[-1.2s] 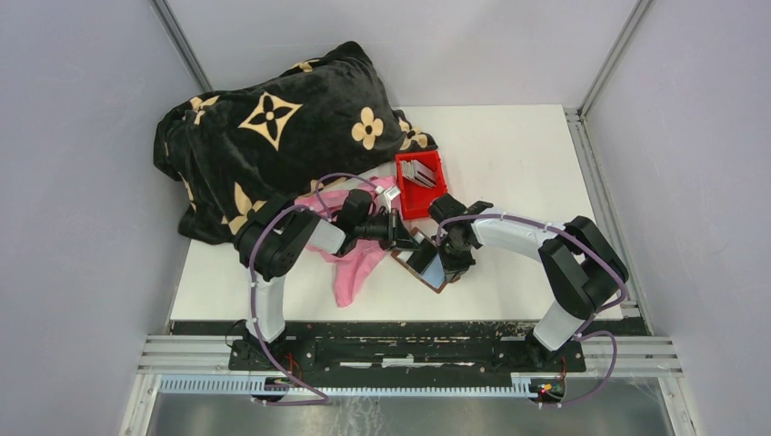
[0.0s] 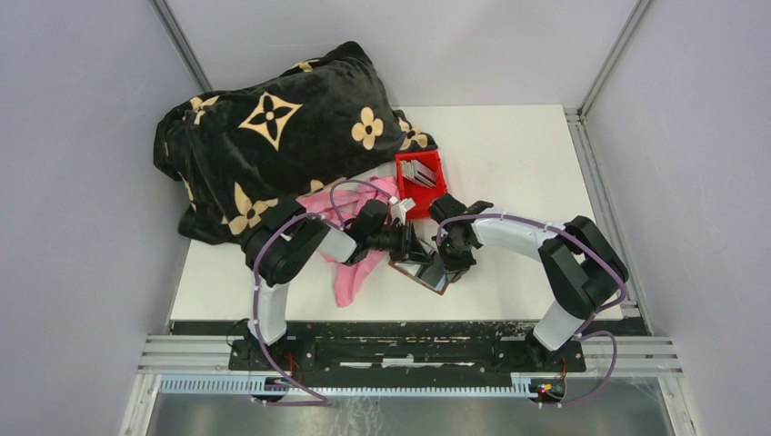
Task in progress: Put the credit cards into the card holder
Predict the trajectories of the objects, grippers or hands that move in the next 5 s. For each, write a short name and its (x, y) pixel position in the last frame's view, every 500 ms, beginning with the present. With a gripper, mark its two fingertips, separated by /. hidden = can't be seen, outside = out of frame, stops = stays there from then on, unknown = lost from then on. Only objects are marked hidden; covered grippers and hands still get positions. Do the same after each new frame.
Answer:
robot's left gripper: (432, 263)/(433, 263) (427, 265)/(432, 265) (418, 261)/(426, 261) (416, 260)/(421, 260) (416, 259)/(416, 259) (423, 265)/(423, 265) (419, 262)/(423, 262) (409, 238)/(416, 239) (387, 210)/(402, 211) (351, 208)/(365, 206) (346, 211)/(375, 206)
robot's right gripper: (449, 279)/(450, 278) (447, 279)/(451, 278) (444, 274)/(459, 270) (452, 270)/(466, 267) (454, 270)/(465, 267) (454, 272)/(464, 269) (453, 271)/(466, 268) (441, 245)/(463, 239) (424, 194)/(450, 186) (405, 172)/(428, 166) (408, 170)/(432, 166)

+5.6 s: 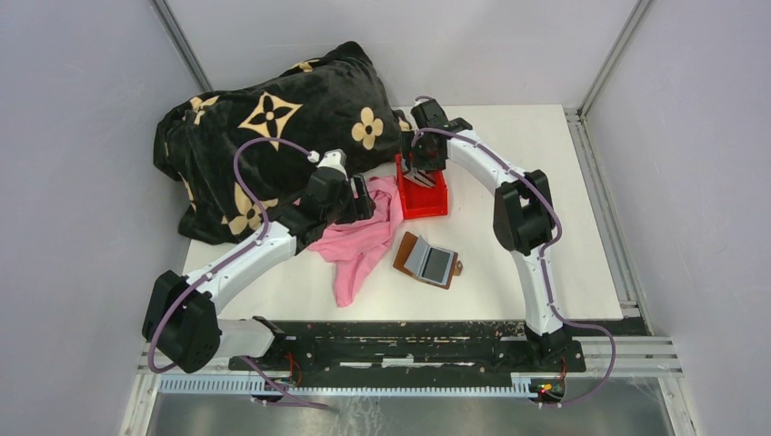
robot's right gripper: (406, 171)/(427, 170) (407, 169)/(421, 169) (409, 167)/(416, 167) (416, 164)/(420, 164) (427, 162)/(427, 162) (418, 163)/(433, 161) (411, 167)/(426, 166) (404, 166)/(416, 166) (405, 165)/(409, 165) stops

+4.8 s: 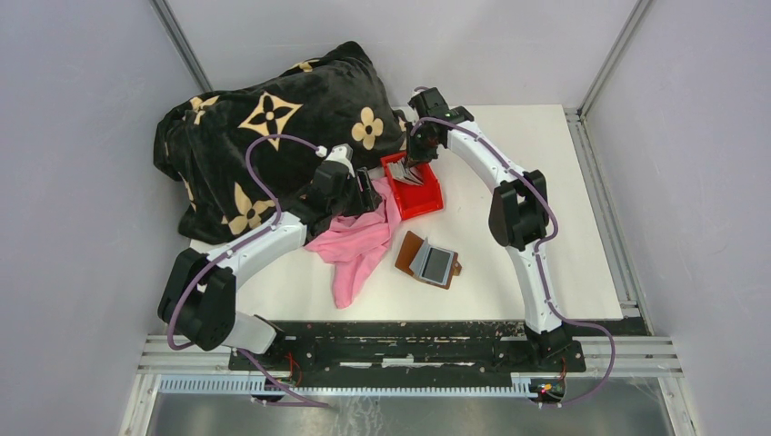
silver credit card: (407, 176) (407, 176) (407, 176) (408, 176) (409, 176) (412, 176) (417, 176) (421, 177) (423, 175) (430, 163) (424, 184)
robot's left gripper: (362, 201)/(380, 198) (363, 201)/(380, 199) (363, 201)/(380, 198) (363, 202)/(379, 200) (363, 202)/(379, 199) (362, 202)/(377, 199) (361, 201)/(377, 198) (362, 199)/(378, 197) (363, 200)/(378, 197) (366, 185)/(383, 182) (391, 191)/(406, 193)
robot's right gripper: (405, 165)/(408, 165) (404, 166)/(407, 166) (403, 166)/(407, 166) (403, 170)/(405, 170) (403, 170)/(406, 170) (405, 169)/(407, 169) (414, 170)/(415, 170) (424, 171)/(424, 171) (425, 165)/(425, 165) (433, 154)/(433, 154) (435, 192)/(435, 192)

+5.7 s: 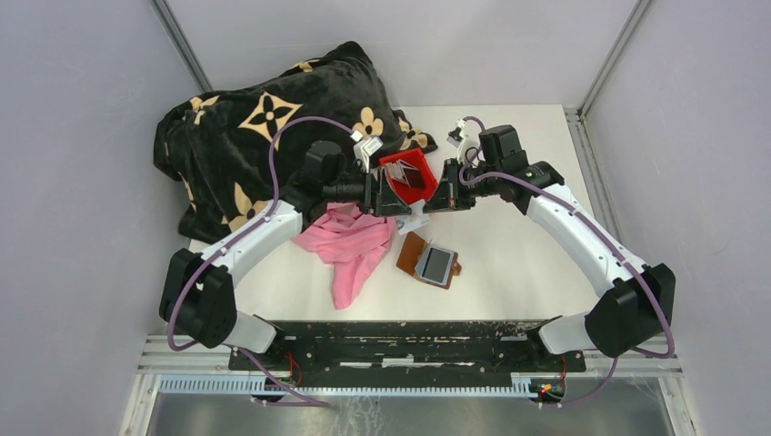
silver credit card: (413, 219) (407, 223) (402, 219) (398, 227) (401, 205) (405, 193) (404, 191) (402, 192) (405, 195) (407, 192) (416, 199)
robot's left gripper: (400, 206)/(411, 211) (401, 216)/(410, 221) (400, 220)/(403, 221) (397, 224)/(398, 224) (395, 196)/(395, 196) (399, 188)/(399, 188) (399, 186)/(399, 186) (396, 187)/(396, 187) (399, 189)/(399, 189) stops
robot's right gripper: (424, 208)/(424, 208) (418, 213)/(418, 213) (415, 210)/(415, 210) (409, 209)/(414, 212) (415, 206)/(423, 210) (418, 200)/(425, 205) (419, 194)/(424, 200) (424, 196)/(428, 200) (422, 190)/(425, 195) (420, 189)/(423, 194) (414, 192)/(415, 195)

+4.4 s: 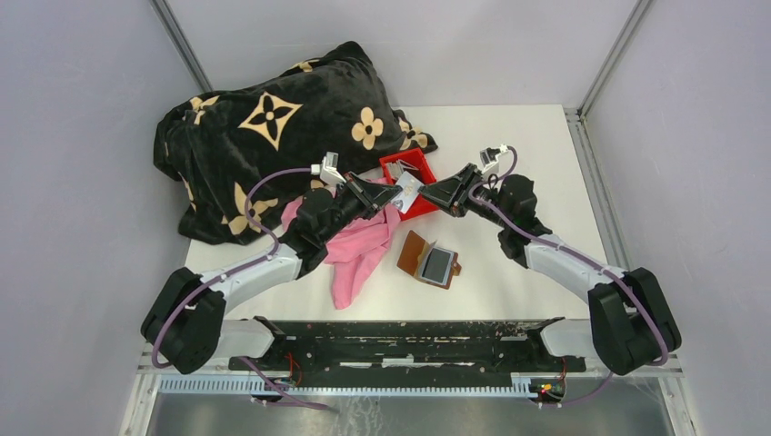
silver credit card: (406, 191) (415, 198) (424, 204) (433, 211) (443, 241) (447, 262) (449, 267) (452, 267) (449, 268) stops
robot's left gripper: (400, 187)/(400, 187) (404, 187)/(404, 187) (401, 192)/(402, 189) (392, 210)/(398, 205) (400, 223)/(408, 221) (406, 233)/(412, 232) (410, 245)/(415, 245) (409, 251)/(413, 251) (408, 253)/(412, 253) (406, 258)/(410, 259) (404, 264)/(407, 265)
robot's right gripper: (420, 189)/(423, 194) (415, 191)/(417, 195) (407, 188)/(407, 188) (438, 207)/(438, 207) (457, 247)/(457, 247) (449, 256)/(449, 256) (450, 260)/(450, 260) stops

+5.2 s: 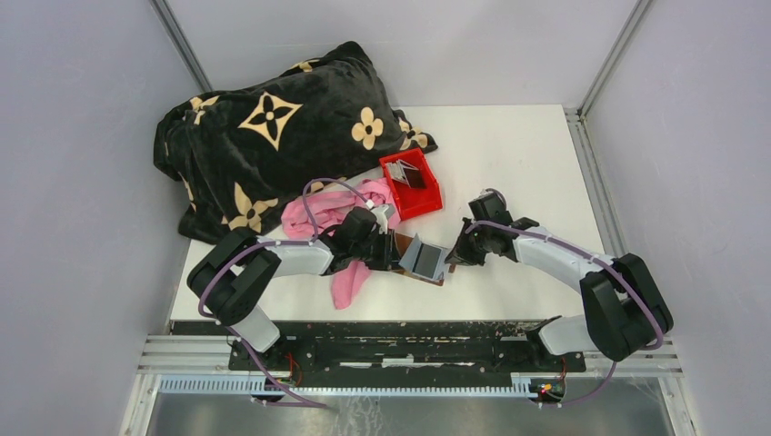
silver credit card: (442, 264) (435, 252) (427, 239) (420, 241) (417, 253) (415, 256) (419, 259) (422, 264) (422, 268) stops
robot's left gripper: (402, 266)/(406, 267) (402, 270)/(405, 270) (405, 271)/(407, 272) (402, 272)/(405, 273) (383, 276)/(390, 277) (378, 266)/(385, 267) (383, 264)/(388, 265) (391, 266)/(391, 266) (391, 271)/(391, 271) stops
robot's right gripper: (447, 260)/(447, 260) (437, 239)/(437, 239) (429, 236)/(429, 236) (423, 238)/(423, 238) (419, 248)/(419, 248) (418, 251)/(418, 251) (422, 252)/(422, 252) (422, 258)/(422, 258) (426, 260)/(426, 260) stops

